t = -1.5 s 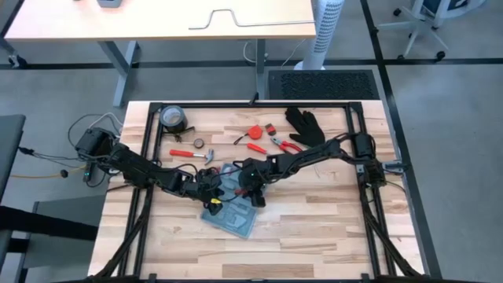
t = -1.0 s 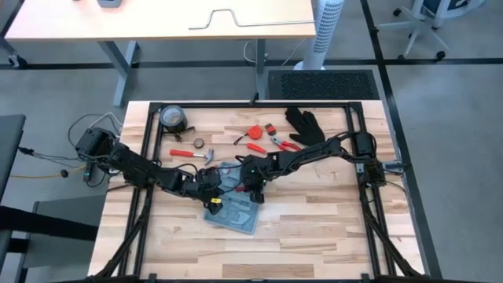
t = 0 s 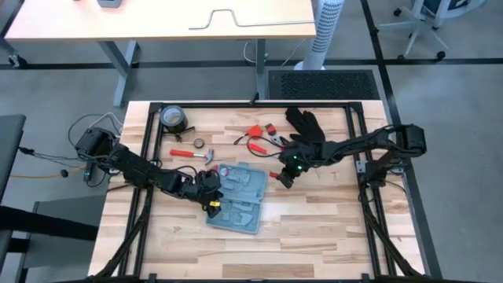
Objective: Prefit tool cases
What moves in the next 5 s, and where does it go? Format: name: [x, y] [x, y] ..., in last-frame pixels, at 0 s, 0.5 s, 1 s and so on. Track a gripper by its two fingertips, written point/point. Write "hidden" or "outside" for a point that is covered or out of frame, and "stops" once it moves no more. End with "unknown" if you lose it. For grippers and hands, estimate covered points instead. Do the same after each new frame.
blue plastic tool case: [237, 199] [237, 200] [237, 201] [237, 202] [237, 202] [237, 202] [237, 202] [237, 202] [237, 202] [235, 203] [229, 208]
left gripper: [223, 195]/[221, 193] [226, 193]/[223, 190] [228, 190]/[226, 188] [235, 187]/[233, 185] [258, 180]/[257, 177] [275, 178]/[274, 176] [272, 181]/[270, 178] [271, 179]/[269, 176] [269, 177]/[268, 173] [264, 176]/[262, 173] [255, 177]/[254, 174]
right gripper: [277, 179]/[281, 174] [280, 179]/[283, 174] [283, 179]/[285, 175] [285, 179]/[287, 175] [284, 178]/[286, 174] [285, 175]/[287, 171] [286, 173]/[288, 169] [286, 176]/[288, 172] [287, 177]/[288, 173] [288, 172]/[289, 168] [289, 170]/[290, 166]

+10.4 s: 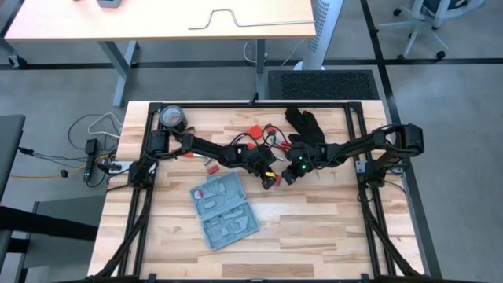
left gripper: [256, 174]/[255, 171] [256, 174]/[255, 171] [256, 174]/[255, 171] [255, 175]/[254, 171] [254, 179]/[252, 176] [253, 183]/[251, 180] [252, 184]/[251, 181] [253, 184]/[251, 181] [254, 184]/[252, 181] [252, 181]/[251, 178] [237, 175]/[235, 172]
right gripper: [288, 169]/[290, 165] [290, 170]/[292, 166] [288, 175]/[289, 171] [288, 174]/[289, 170] [287, 179]/[288, 175] [286, 178]/[288, 174] stops

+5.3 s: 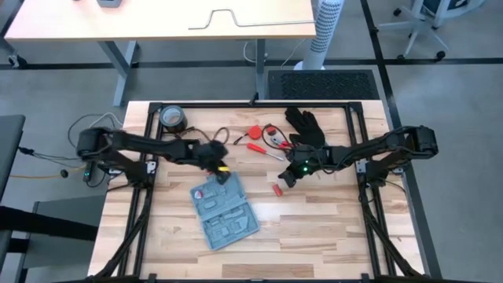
blue plastic tool case: [225, 211] [229, 219] [234, 223] [237, 226] [237, 226] [237, 226] [237, 226] [244, 216] [251, 207] stops
red bit holder: [212, 169] [214, 169] hidden hidden hidden [194, 196] hidden hidden [194, 196] stops
left gripper: [218, 171]/[216, 167] [211, 174]/[212, 166] [208, 170]/[209, 163] [204, 173]/[205, 166] [200, 184]/[202, 179] [196, 194]/[195, 189] [215, 206]/[213, 202] [223, 194]/[223, 190] [232, 182]/[232, 178] [242, 179]/[242, 177] [245, 180]/[245, 177]
right gripper: [278, 178]/[279, 175] [279, 178]/[280, 175] [279, 178]/[280, 175] [280, 179]/[280, 176] [281, 180]/[282, 177] [283, 191]/[284, 188] [281, 206]/[281, 204] [283, 202]/[283, 200] [284, 199]/[284, 196] [277, 194]/[277, 192] [274, 180]/[274, 177]

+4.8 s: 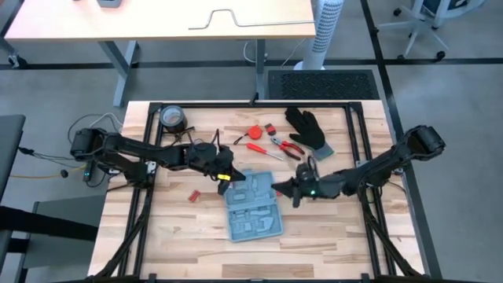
left gripper: [245, 179]/[245, 177] [245, 180]/[245, 178] [245, 181]/[245, 178] [245, 182]/[245, 180] [244, 184]/[244, 181] [244, 184]/[244, 181] [244, 183]/[244, 181] [235, 182]/[235, 179] [211, 180]/[210, 175] [190, 181]/[192, 172] [188, 182]/[193, 171]
right gripper: [271, 187]/[271, 185] [278, 168]/[278, 166] [277, 178]/[277, 175] [279, 179]/[279, 177] [281, 180]/[281, 178] [281, 180]/[281, 178] [281, 180]/[281, 177] [280, 180]/[280, 178] [280, 181]/[280, 179] [280, 184]/[280, 182] [276, 177]/[277, 174]

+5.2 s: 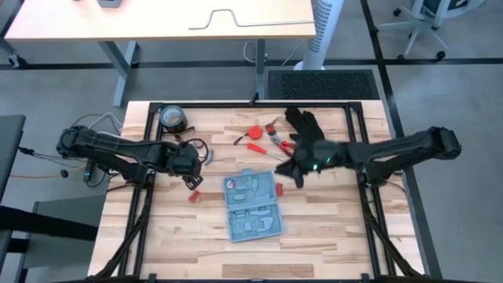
left gripper: [188, 182]/[193, 171] [186, 186]/[195, 177] [189, 195]/[198, 186] [190, 198]/[198, 190] [191, 199]/[197, 193] [192, 199]/[196, 193] [197, 200]/[202, 195] [216, 208]/[221, 203] [230, 223]/[235, 219] [232, 232]/[237, 228] [229, 232]/[234, 228]
right gripper: [274, 172]/[275, 169] [294, 154]/[295, 148] [292, 164]/[295, 159] [292, 173]/[297, 166] [292, 176]/[298, 168] [292, 175]/[298, 167] [292, 176]/[298, 168] [292, 181]/[297, 172] [294, 193]/[297, 184] [295, 201]/[297, 191] [295, 201]/[297, 192]

